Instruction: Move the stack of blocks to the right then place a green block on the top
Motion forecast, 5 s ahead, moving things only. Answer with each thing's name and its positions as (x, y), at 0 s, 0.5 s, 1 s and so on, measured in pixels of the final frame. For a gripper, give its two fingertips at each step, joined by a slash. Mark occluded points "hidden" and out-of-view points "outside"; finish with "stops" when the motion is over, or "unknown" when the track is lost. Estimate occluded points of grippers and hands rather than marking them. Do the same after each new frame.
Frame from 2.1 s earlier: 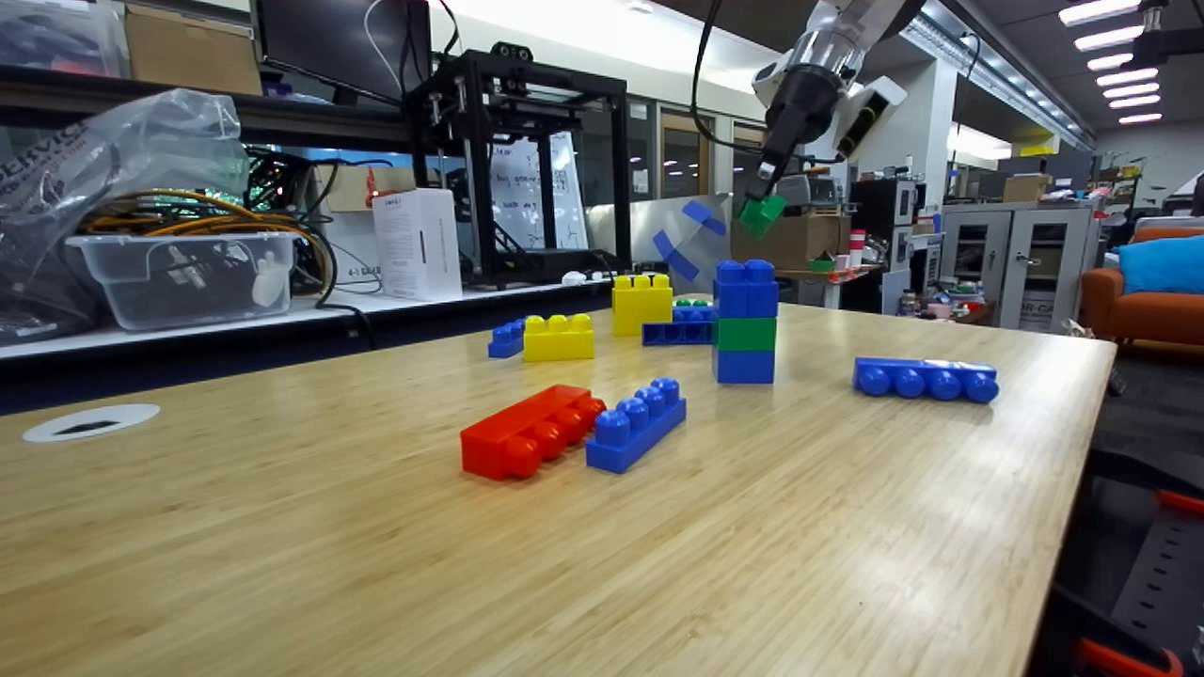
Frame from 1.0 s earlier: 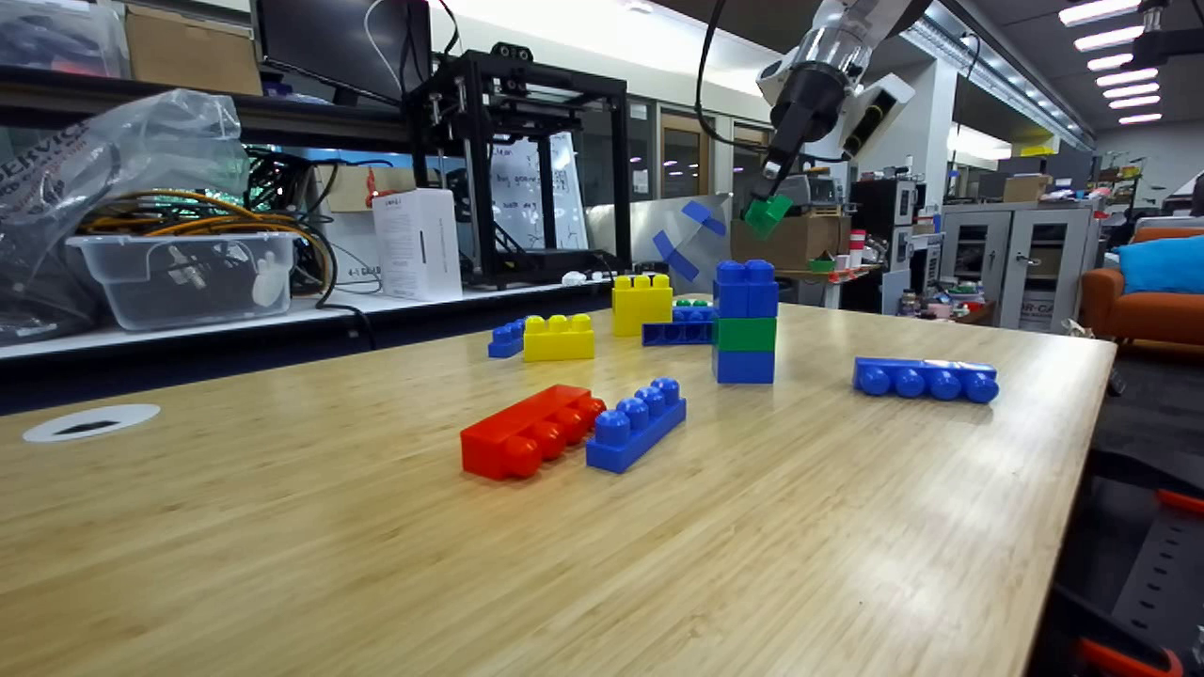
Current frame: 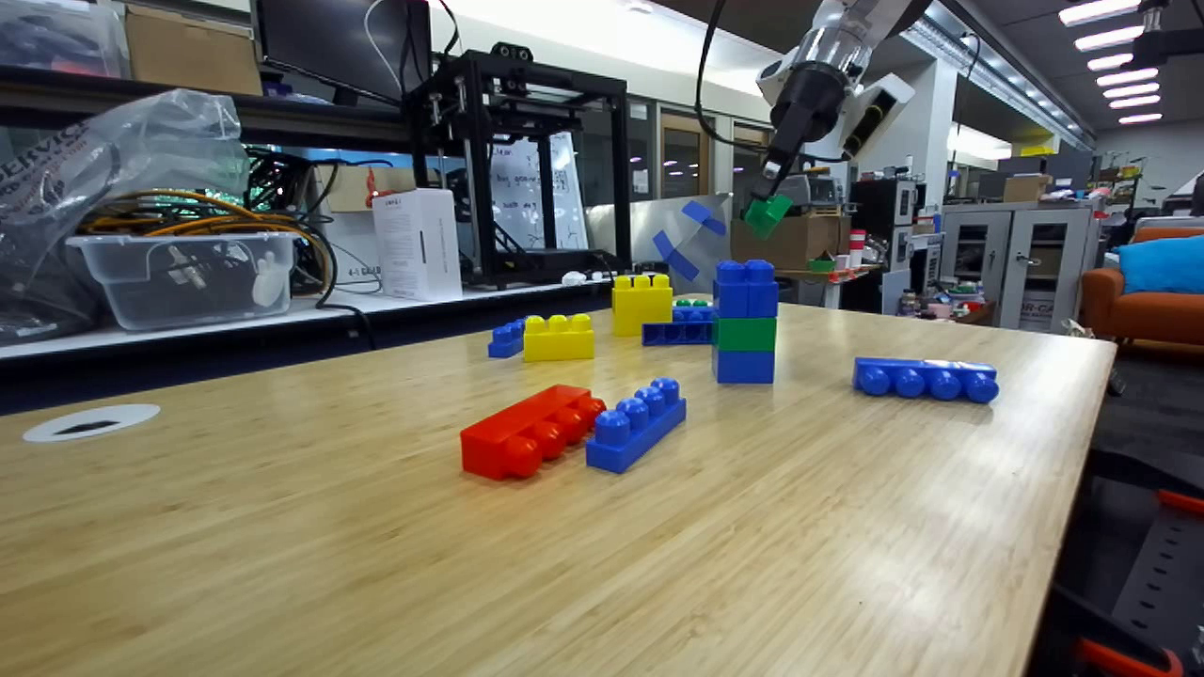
green building block: (768, 213) (754, 206) (741, 190) (745, 183) (745, 204) (749, 215) (749, 225) (747, 233) (745, 242) (746, 251) (747, 258)
gripper: (753, 219)/(761, 202) (732, 210)/(746, 192) (718, 193)/(748, 174) (717, 179)/(761, 162) (719, 208)/(765, 191) (721, 222)/(769, 206) (728, 223)/(778, 208) (725, 229)/(776, 217) (720, 238)/(771, 229) (724, 243)/(774, 237) (725, 252)/(775, 247)

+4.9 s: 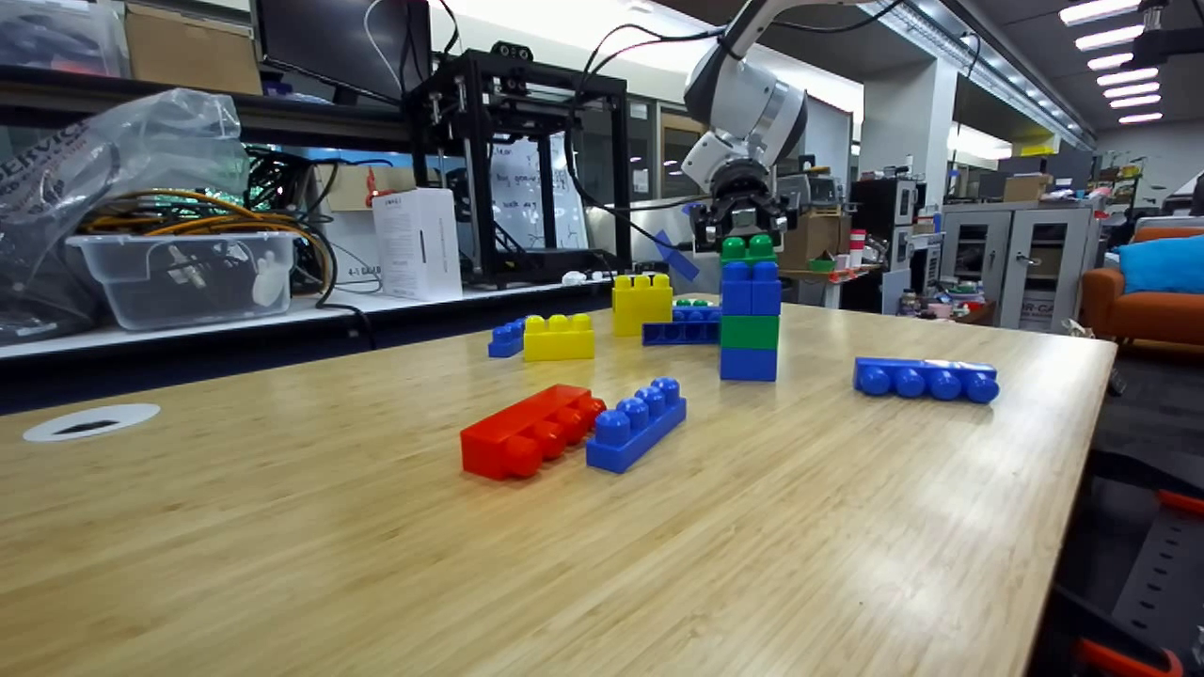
gripper: (725, 250)/(775, 245) (725, 252)/(775, 247) (730, 252)/(781, 247) (731, 254)/(782, 249) (731, 255)/(782, 250) (724, 255)/(790, 248) (719, 245)/(793, 236) (711, 207)/(784, 194) (716, 163)/(793, 139) (717, 147)/(790, 112) (707, 159)/(748, 128)

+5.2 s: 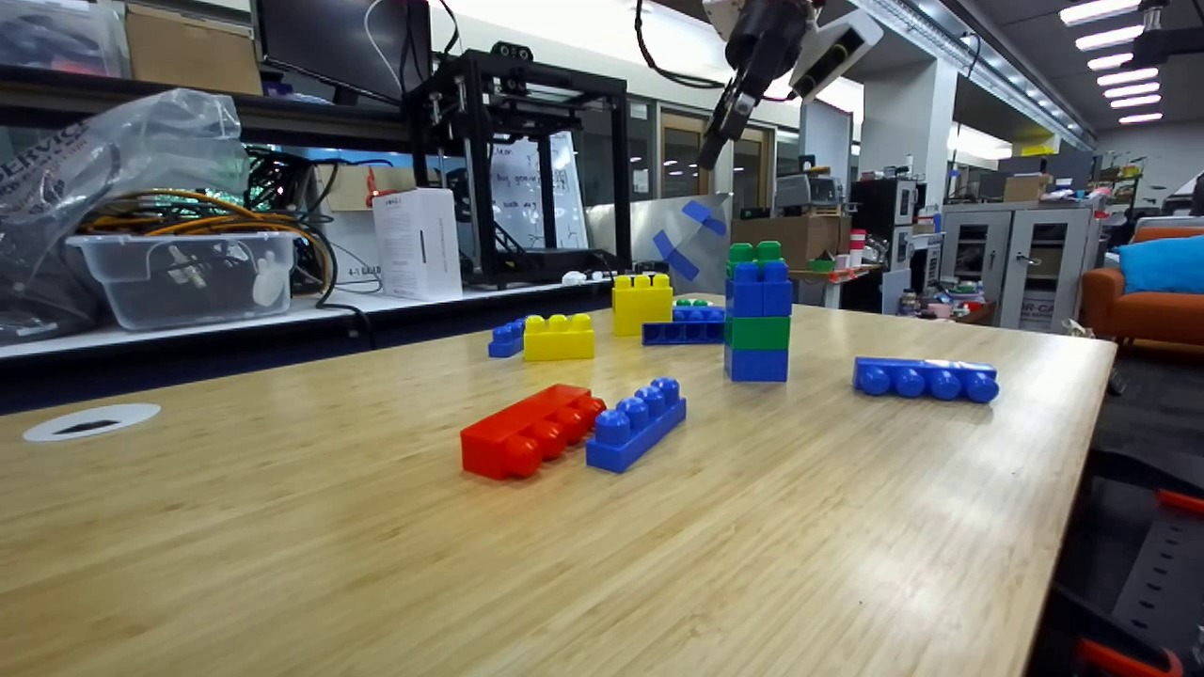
gripper: (706, 168)/(730, 142) (716, 191)/(711, 184) (759, 216)/(755, 217) (768, 211)/(767, 211) (767, 210)/(767, 210) (768, 225)/(768, 225) (769, 241)/(768, 241) (770, 242)/(769, 242) (769, 243)/(769, 243) (767, 243)/(767, 243) (759, 213)/(759, 213)

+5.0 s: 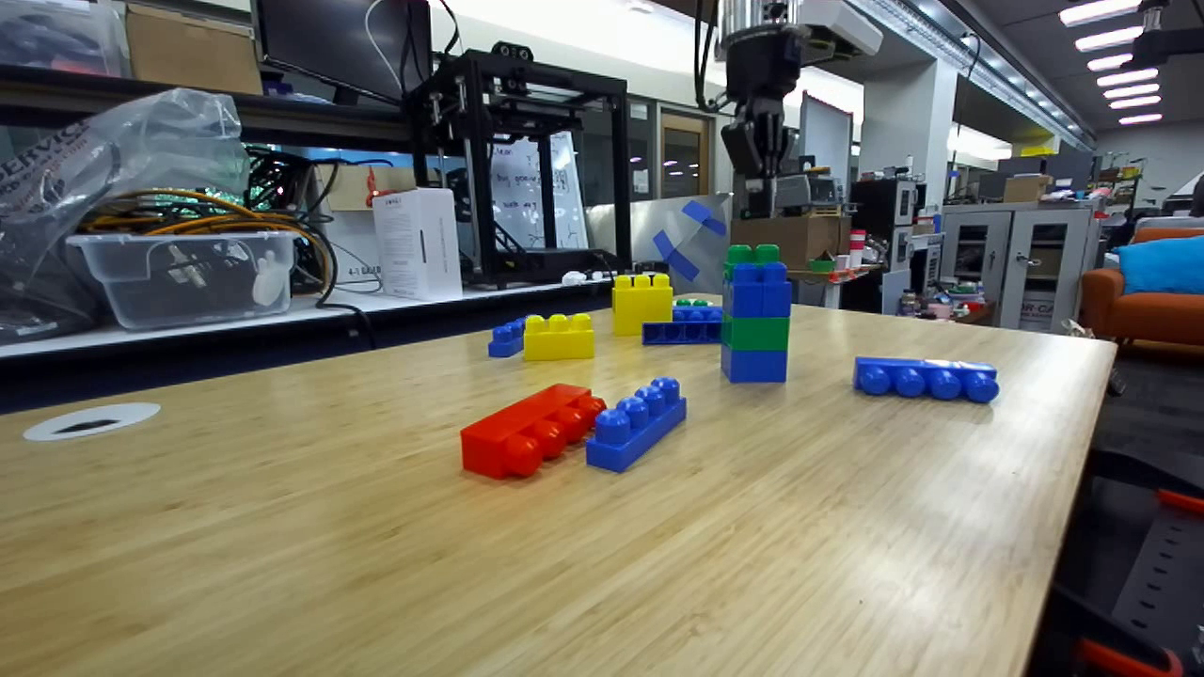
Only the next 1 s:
gripper: (759, 213)/(759, 213) (767, 172)/(759, 172) (781, 144)/(756, 143)

